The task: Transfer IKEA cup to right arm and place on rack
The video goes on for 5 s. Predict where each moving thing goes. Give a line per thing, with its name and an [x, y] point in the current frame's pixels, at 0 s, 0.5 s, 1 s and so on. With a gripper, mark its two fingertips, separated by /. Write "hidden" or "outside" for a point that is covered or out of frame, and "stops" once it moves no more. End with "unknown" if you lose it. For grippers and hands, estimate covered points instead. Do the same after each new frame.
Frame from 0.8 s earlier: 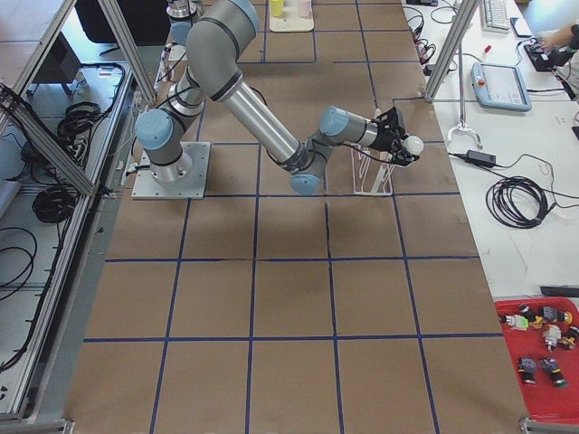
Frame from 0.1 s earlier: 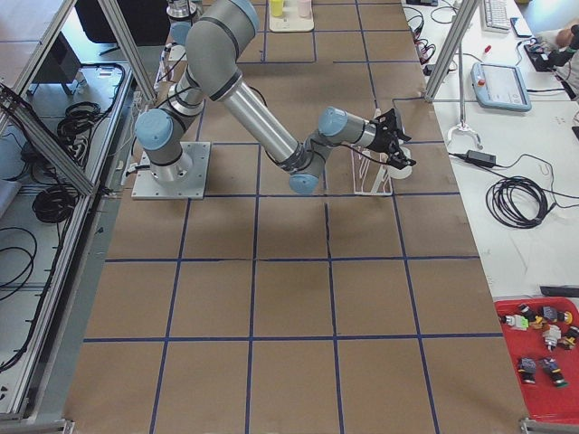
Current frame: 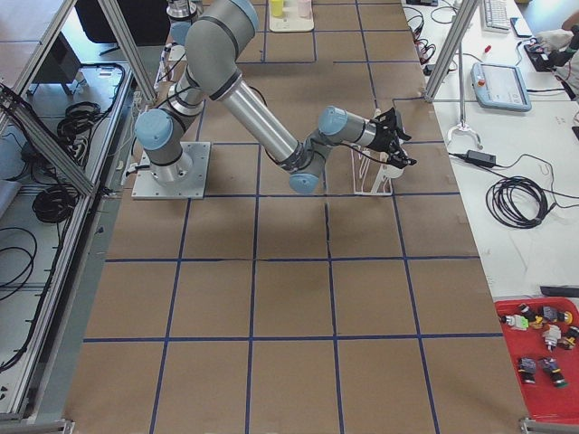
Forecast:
robot's right gripper: [411, 140]/[415, 162] [414, 132]/[418, 155] [410, 117]/[413, 142] [393, 99]/[394, 123] [353, 85]/[353, 106] [323, 65]/[323, 84] [319, 55]/[319, 73] [317, 57]/[318, 74] [313, 56]/[312, 74] [305, 58]/[303, 75] [301, 58]/[298, 75]

